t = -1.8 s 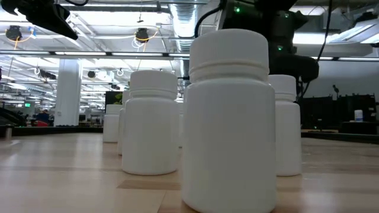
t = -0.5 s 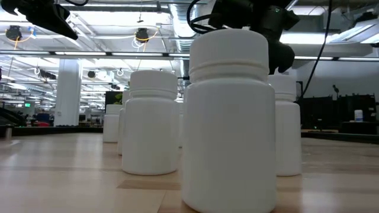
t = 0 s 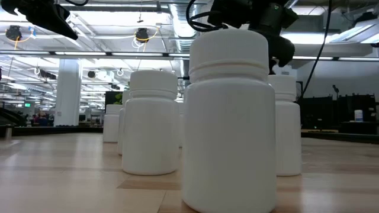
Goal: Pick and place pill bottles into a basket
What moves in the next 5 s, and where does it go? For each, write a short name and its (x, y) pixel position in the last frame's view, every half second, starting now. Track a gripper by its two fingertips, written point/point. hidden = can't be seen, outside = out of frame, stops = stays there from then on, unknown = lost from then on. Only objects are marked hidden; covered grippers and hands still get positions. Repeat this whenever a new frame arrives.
robot's right gripper: (239, 113)/(234, 117) (241, 79)/(235, 85) (231, 48)/(227, 55) (229, 57)/(226, 63) (239, 77)/(236, 81) (234, 87)/(231, 90) (230, 92)/(228, 96) (228, 92)/(226, 95) (232, 93)/(229, 96) (230, 93)/(227, 96) (233, 94)/(230, 97)

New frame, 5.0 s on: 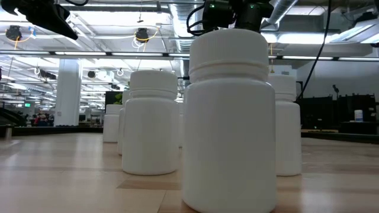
robot's right gripper: (233, 94)/(230, 97) (231, 94)/(229, 96) (237, 107)/(235, 109) (237, 107)/(234, 109) (237, 107)/(234, 109) (240, 112)/(237, 113) (240, 112)/(237, 113) (240, 112)/(236, 113) (244, 112)/(240, 114) (244, 103)/(240, 105) (263, 66)/(258, 71)

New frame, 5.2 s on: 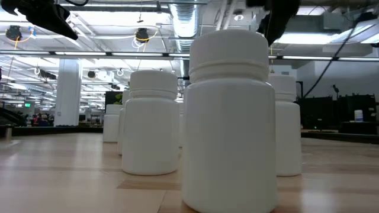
robot's right gripper: (269, 38)/(266, 46) (299, 37)/(294, 48) (302, 73)/(293, 79) (303, 73)/(287, 85) (304, 100)/(285, 107) (298, 112)/(277, 116) (274, 105)/(256, 110) (269, 101)/(252, 107) (264, 102)/(252, 106) (242, 64)/(234, 71) (213, 18)/(211, 26)

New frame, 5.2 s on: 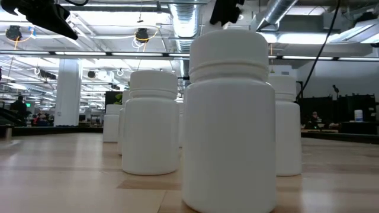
robot's right gripper: (212, 24)/(212, 30) (213, 51)/(212, 55) (216, 79)/(214, 82) (215, 92)/(214, 94) (215, 97)/(214, 99) (220, 114)/(219, 115) (215, 116)/(214, 117) (215, 116)/(214, 118) (215, 95)/(213, 99) (238, 38)/(233, 50) outside

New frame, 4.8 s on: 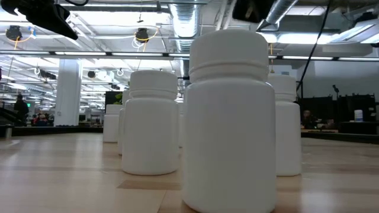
white pill bottle: (274, 125) (274, 125) (274, 125) (274, 125) (274, 125) (274, 125) (272, 125) (270, 125) (269, 125) (270, 125) (274, 97)
robot's right gripper: (273, 1)/(264, 18) outside outside/(298, 29) (326, 35)/(313, 63) (364, 95)/(327, 110) (337, 124)/(300, 129) (308, 112)/(274, 123) (298, 92)/(261, 112) (292, 88)/(256, 110) (282, 87)/(252, 106) (285, 79)/(267, 97)

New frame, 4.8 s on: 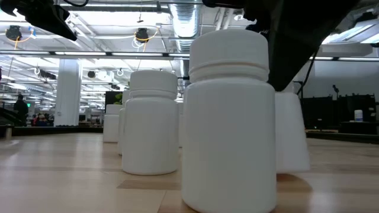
white pill bottle: (275, 122) (272, 60) hidden hidden hidden hidden hidden hidden hidden hidden hidden
robot's right gripper: (274, 88)/(256, 103) (278, 41)/(268, 57) (243, 39)/(241, 47) (232, 69)/(232, 72) (229, 85)/(229, 87) (227, 98)/(227, 99) (227, 97)/(226, 98) (226, 66)/(224, 70) (234, 35)/(226, 50) (240, 22)/(233, 42) outside/(248, 21)

